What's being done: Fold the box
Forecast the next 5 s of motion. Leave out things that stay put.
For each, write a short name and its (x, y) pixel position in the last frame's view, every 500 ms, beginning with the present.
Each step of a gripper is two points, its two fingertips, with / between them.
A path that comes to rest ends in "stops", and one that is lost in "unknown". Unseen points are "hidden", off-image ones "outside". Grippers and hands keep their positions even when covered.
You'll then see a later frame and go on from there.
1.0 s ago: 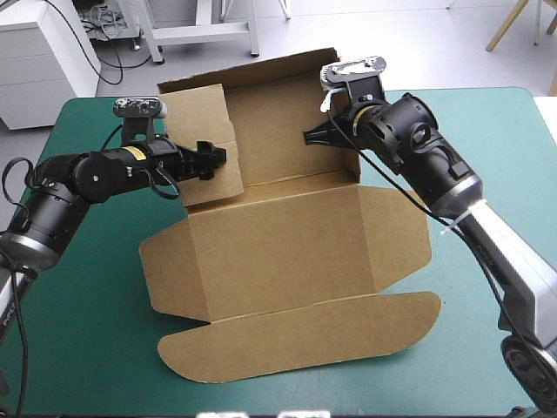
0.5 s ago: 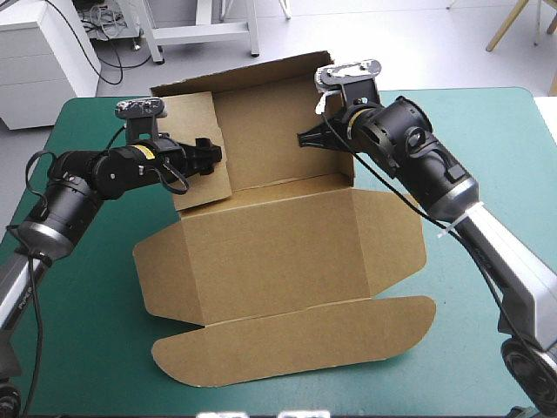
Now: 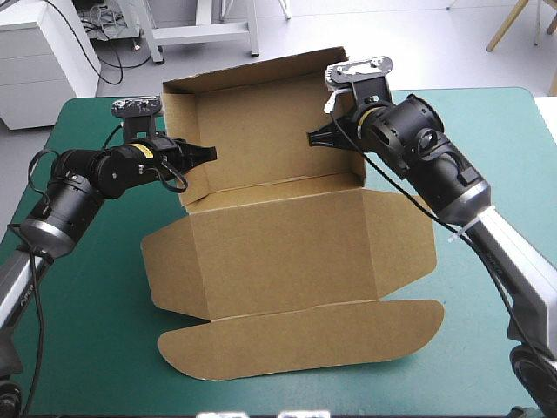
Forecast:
brown cardboard box: (285, 228) (290, 239) (292, 279) (293, 284) (294, 289) stops
left gripper: (177, 147)/(182, 145) (187, 153)/(193, 153) (210, 186)/(215, 186) (211, 193)/(232, 195) (211, 199)/(248, 204) (200, 156)/(246, 163) (177, 118)/(219, 124) (144, 99)/(182, 104) (86, 161)/(125, 165) (61, 244)/(103, 247) (53, 274)/(96, 275)
right gripper: (344, 128)/(349, 127) (361, 139)/(366, 139) (358, 178)/(364, 178) (346, 195)/(374, 193) (334, 212)/(383, 208) (341, 189)/(390, 186) (354, 179)/(402, 177) (363, 176)/(410, 174) (350, 191)/(399, 189) (344, 203)/(394, 202) (342, 212)/(391, 212)

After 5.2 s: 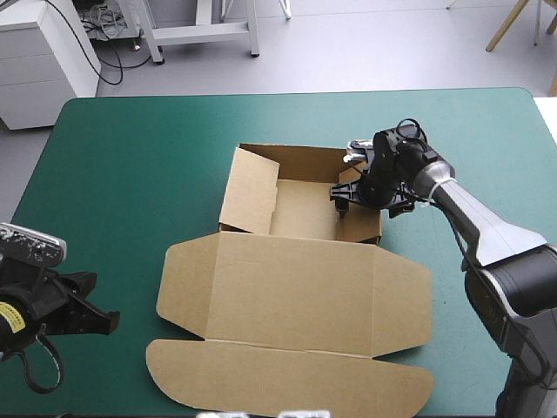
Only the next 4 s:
brown cardboard box: (294, 289) (293, 291) (385, 266) (482, 241) (483, 246) stops
left gripper: (52, 275)/(96, 276) (52, 275)/(96, 276) (52, 276)/(96, 276) (52, 276)/(96, 277) (53, 276)/(97, 277) (52, 276)/(96, 277) (48, 278)/(95, 279) (52, 302)/(101, 299) (48, 336)/(100, 322)
right gripper: (341, 216)/(391, 216) (362, 211)/(374, 211) outside outside outside outside (469, 200)/(515, 197) (468, 234)/(517, 231) (472, 281)/(525, 292)

